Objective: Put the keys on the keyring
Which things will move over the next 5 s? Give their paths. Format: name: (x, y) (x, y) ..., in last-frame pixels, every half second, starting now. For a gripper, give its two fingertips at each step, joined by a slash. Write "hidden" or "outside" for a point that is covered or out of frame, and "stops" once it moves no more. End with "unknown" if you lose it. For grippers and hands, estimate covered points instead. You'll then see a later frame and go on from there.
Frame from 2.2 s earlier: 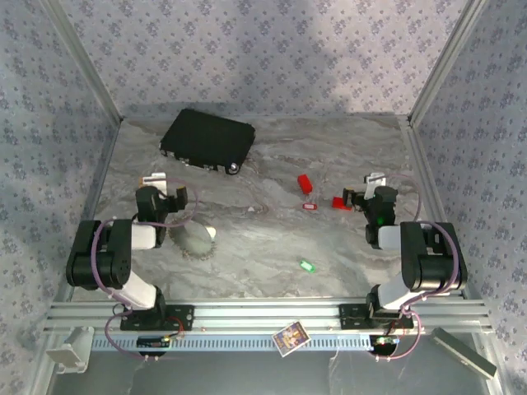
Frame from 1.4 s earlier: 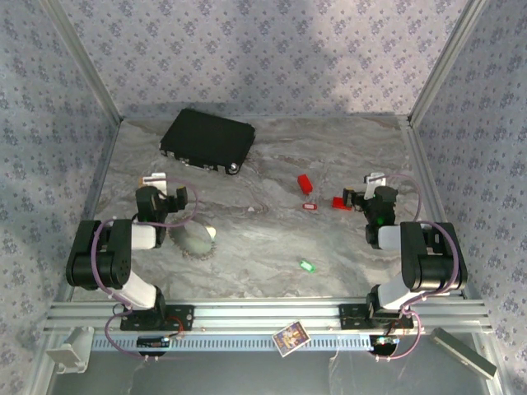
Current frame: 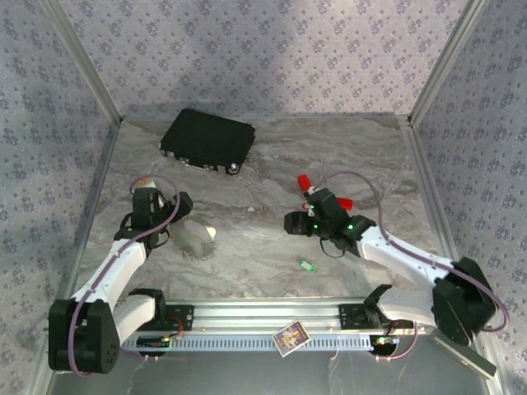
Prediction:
metal disc with keyrings: (192, 237) (192, 237) (192, 237) (192, 237) (193, 237) (193, 237) (194, 237) (200, 235) (210, 233) (223, 234) (234, 235)
robot's left gripper: (163, 213)/(185, 199) (158, 230)/(178, 213) (154, 239)/(174, 221) (154, 239)/(173, 221) (153, 239)/(173, 221) (153, 239)/(173, 221) (153, 239)/(173, 221) (154, 238)/(174, 222) (162, 196)/(177, 193) (207, 202)/(213, 211) (227, 225)/(228, 231)
robot's right gripper: (288, 221)/(307, 221) (229, 237)/(240, 233) (216, 242)/(225, 237) (213, 243)/(221, 238) (207, 241)/(215, 236) (213, 245)/(217, 242) (212, 245)/(216, 242) (215, 243)/(215, 243) (231, 218)/(231, 218) (240, 214)/(240, 214) (234, 225)/(234, 225)

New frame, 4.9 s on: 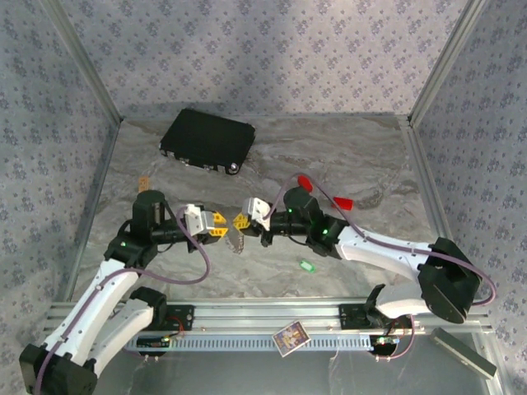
metal disc with keyrings: (234, 235) (232, 237) (233, 239) (234, 242) (235, 245) (238, 248) stops
robot's left gripper: (226, 222)/(227, 229) (229, 231)/(230, 237) (229, 224)/(230, 232) (229, 226)/(230, 231) (231, 231)/(231, 231) (234, 238)/(234, 238) (235, 240)/(235, 241) stops
robot's right gripper: (235, 223)/(235, 223) (230, 225)/(230, 225) (233, 226)/(233, 226) (229, 227)/(229, 227) (229, 231)/(231, 220) (249, 230)/(250, 219) (243, 243)/(244, 236) (240, 241)/(240, 240) (239, 240)/(239, 240) (252, 236)/(253, 228) (251, 249)/(252, 240)

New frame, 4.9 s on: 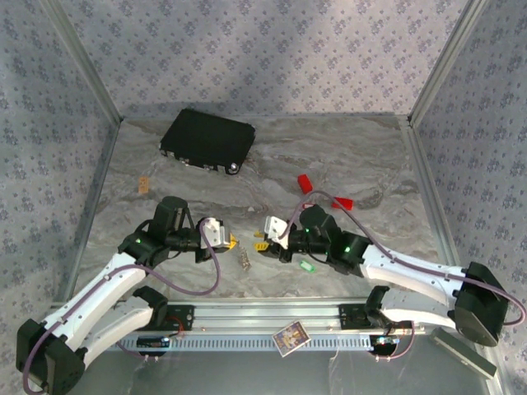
metal disc with keyrings: (241, 251) (237, 235) (232, 221) (231, 222) (241, 243) (237, 240) (235, 243) (235, 243) (235, 243) (242, 244) (247, 246)
robot's left gripper: (235, 242)/(235, 242) (231, 231)/(231, 231) (221, 208)/(222, 208) (234, 213)/(234, 213) (240, 223)/(240, 223) (241, 227)/(241, 227) (243, 229)/(243, 229) (243, 230)/(243, 230) (226, 226)/(239, 206) (208, 182)/(226, 192) (236, 224)/(237, 237)
robot's right gripper: (254, 244)/(256, 236) (236, 258)/(237, 251) (231, 238)/(234, 230) (244, 253)/(245, 245) (247, 234)/(250, 228) (242, 230)/(245, 224) (240, 229)/(243, 224) (239, 229)/(241, 225) (240, 228)/(240, 227) (245, 227)/(245, 226) (248, 231)/(248, 231)

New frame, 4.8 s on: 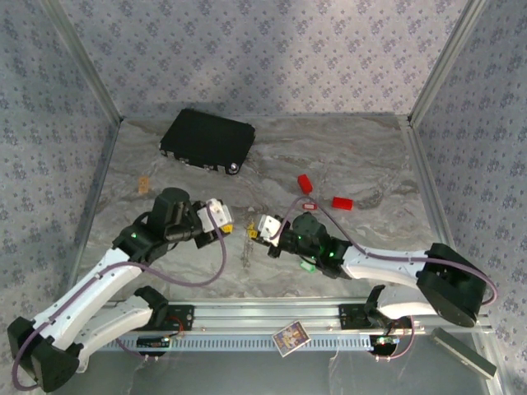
metal disc with keyrings: (248, 244) (246, 249) (247, 252) (245, 253) (247, 252) (251, 249) (255, 244) (257, 245) (257, 247) stops
robot's left gripper: (226, 213)/(231, 225) (239, 225)/(240, 234) (244, 234)/(244, 238) (245, 237)/(245, 237) (245, 235)/(245, 235) (249, 226)/(249, 226) (251, 228)/(251, 228) (254, 227)/(254, 227) stops
robot's right gripper: (249, 230)/(249, 230) (248, 233)/(248, 233) (248, 236)/(248, 236) (249, 240)/(251, 230) (279, 229)/(288, 221) (311, 240)/(320, 240) (304, 257)/(314, 257) (302, 255)/(309, 256) stops

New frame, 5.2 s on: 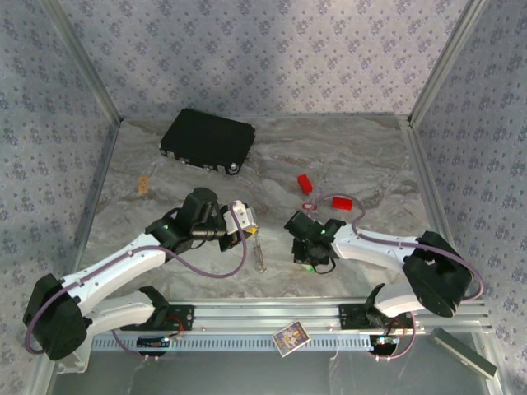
key with green tag: (306, 266) (306, 266) (306, 266) (300, 255) (286, 237) (276, 238) (267, 239) stops
robot's right gripper: (300, 257)/(305, 258) (302, 258)/(304, 258) (302, 258)/(303, 258) (301, 244)/(301, 244) (286, 233)/(286, 233) (273, 235)/(273, 235) (265, 233)/(265, 233) stops

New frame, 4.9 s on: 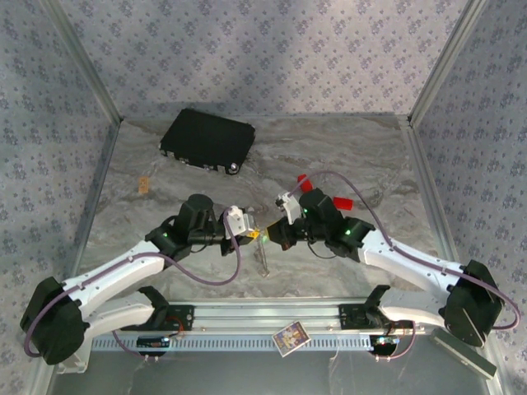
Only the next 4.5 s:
metal disc with keyrings: (263, 253) (264, 254) (262, 248) (263, 246) (262, 247) (261, 243) (261, 243) (260, 242) (261, 244) (262, 249)
robot's right gripper: (266, 230)/(266, 230) (265, 234)/(265, 234) (271, 225)/(279, 215) (275, 238)/(280, 226) (273, 240)/(277, 227) (261, 241)/(266, 227) (262, 237)/(264, 229) (260, 237)/(262, 232) (277, 237)/(282, 225) (266, 235)/(269, 227)

